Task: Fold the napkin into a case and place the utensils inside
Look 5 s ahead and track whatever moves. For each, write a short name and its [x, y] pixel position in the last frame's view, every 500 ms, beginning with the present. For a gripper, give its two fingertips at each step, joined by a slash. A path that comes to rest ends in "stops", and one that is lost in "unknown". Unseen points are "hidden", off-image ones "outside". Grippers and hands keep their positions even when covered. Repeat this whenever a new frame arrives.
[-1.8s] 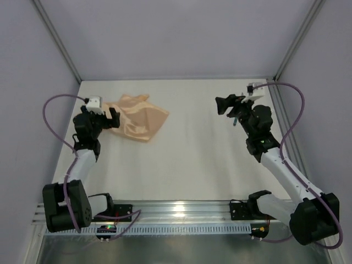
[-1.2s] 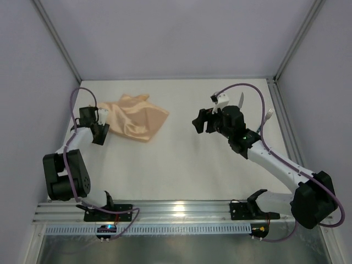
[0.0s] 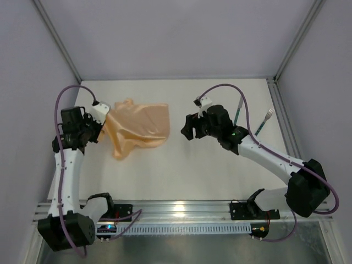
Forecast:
peach cloth napkin: [135, 127] [136, 142] [134, 143] [132, 144] [132, 143] [130, 142] [134, 148] [149, 154] [154, 147] [157, 139] [158, 142]
robot's left gripper: [99, 130]/[99, 130] [103, 123]/[103, 123] [109, 128]/[109, 128] [105, 132]/[105, 132] [102, 135]/[102, 135] [97, 135]/[97, 135] [102, 142]/[102, 142] [94, 132]/[94, 132] [108, 109]/[108, 109] [118, 105]/[118, 105] [122, 102]/[122, 102]
robot's right gripper: [181, 132]/[193, 127] [162, 156]/[172, 145] [149, 183]/[157, 168] [134, 183]/[140, 168] [136, 180]/[137, 179] [153, 162]/[153, 162] [177, 134]/[177, 134] [216, 107]/[216, 107] [227, 82]/[227, 82] [203, 89]/[203, 89] [197, 88]/[197, 88]

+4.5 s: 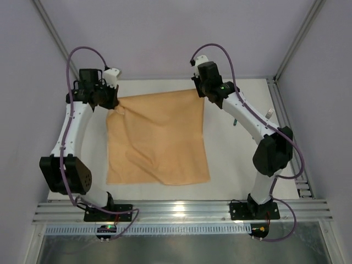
peach cloth napkin: [157, 139] [158, 142] [158, 146] [159, 148] [159, 148] [159, 148] [159, 150] stops
robot's left gripper: [118, 104]/[118, 104] [122, 102]/[122, 102] [121, 117]/[121, 117] [120, 154]/[120, 155] [113, 158]/[116, 163] [110, 161]/[110, 161] [107, 158]/[107, 158] [107, 169]/[107, 169] [106, 170]/[109, 174] [109, 165]/[113, 169] [112, 163]/[113, 163]
robot's right gripper: [202, 88]/[202, 88] [197, 89]/[197, 89] [205, 109]/[205, 109] [207, 145]/[207, 145] [208, 146]/[208, 146] [208, 146]/[208, 146] [209, 154]/[209, 154] [208, 163]/[208, 163] [206, 166]/[210, 166] [203, 160]/[210, 158] [206, 159]/[206, 159]

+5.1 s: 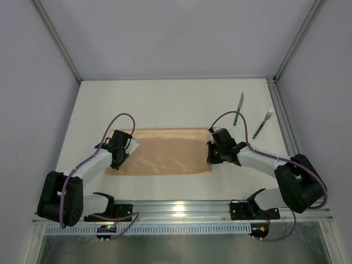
robot's left gripper: [112, 164]/[113, 164] [120, 136]/[120, 136] [120, 135]/[120, 135] [117, 134]/[117, 134] [118, 125]/[119, 126] [115, 133]/[116, 133] [114, 131]/[115, 132] [114, 131]/[116, 131] [111, 124]/[116, 125] [105, 133]/[111, 134] [105, 135]/[111, 136]
robot's right gripper: [208, 160]/[208, 160] [197, 128]/[197, 128] [190, 130]/[190, 130] [198, 126]/[198, 126] [177, 121]/[177, 121] [152, 130]/[152, 130] [158, 125]/[158, 125] [172, 122]/[172, 122] [200, 118]/[207, 119] [204, 130]/[209, 130] [206, 131]/[206, 131]

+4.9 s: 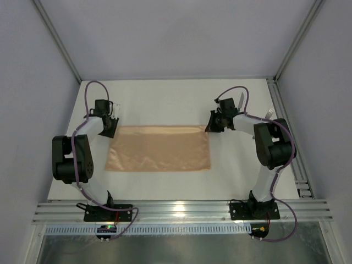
peach cloth napkin: [159, 149] [160, 149] [162, 151] [162, 151] [162, 151] [162, 151] [159, 151] [154, 155] stops
robot's left gripper: [105, 135]/[111, 136] [106, 135]/[112, 136] [135, 128]/[143, 134] [202, 165]/[202, 178] [210, 169]/[210, 181] [210, 173]/[210, 181] [204, 178]/[204, 178] [176, 198]/[176, 198] [174, 184]/[172, 194] [104, 141]/[113, 142] [98, 146]/[106, 146]
robot's right gripper: [206, 131]/[206, 131] [209, 134]/[209, 134] [211, 139]/[213, 139] [213, 134]/[217, 134] [213, 135]/[216, 136] [213, 135]/[216, 135] [213, 134]/[219, 135] [197, 144]/[204, 143] [189, 152]/[193, 151] [188, 153]/[191, 152] [188, 154]/[192, 153]

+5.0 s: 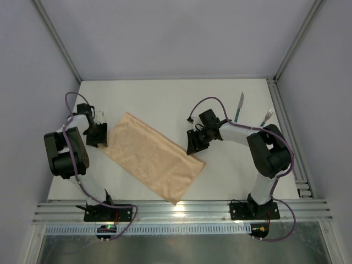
peach cloth napkin: [152, 158] [153, 154] [158, 149] [166, 145] [166, 145] [167, 144] [169, 144] stops
robot's left gripper: [98, 146]/[107, 146] [104, 139]/[105, 139] [139, 111]/[139, 111] [144, 102]/[151, 107] [139, 112]/[145, 115] [148, 144]/[153, 151] [143, 160]/[147, 166] [144, 157]/[148, 165] [146, 173]/[142, 189] [147, 179]/[145, 189] [147, 177]/[147, 177]
robot's right gripper: [187, 154]/[192, 153] [190, 154]/[195, 152] [196, 143]/[201, 142] [187, 111]/[187, 111] [185, 109]/[185, 109] [188, 110]/[188, 110] [186, 132]/[186, 132] [190, 130]/[190, 130] [196, 129]/[197, 129] [201, 135]/[201, 135] [200, 146]/[204, 139]

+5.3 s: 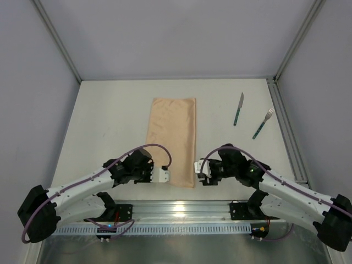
peach cloth napkin: [171, 143] [171, 144] [171, 144] [170, 146] [168, 143] [164, 135] [165, 131] stops
robot's left gripper: [148, 175]/[148, 175] [147, 176]/[147, 176] [146, 175]/[146, 175] [144, 179]/[144, 179] [139, 163]/[139, 163] [141, 121]/[141, 121] [151, 109]/[151, 109] [155, 107]/[155, 107] stops
robot's right gripper: [199, 180]/[198, 168] [196, 189]/[191, 179] [192, 186]/[189, 181] [190, 189]/[190, 189] [188, 173]/[188, 173] [187, 135]/[187, 135] [192, 121]/[192, 121] [193, 116]/[193, 116] [193, 116]/[193, 116] [193, 117]/[194, 117] [194, 111]/[197, 111]

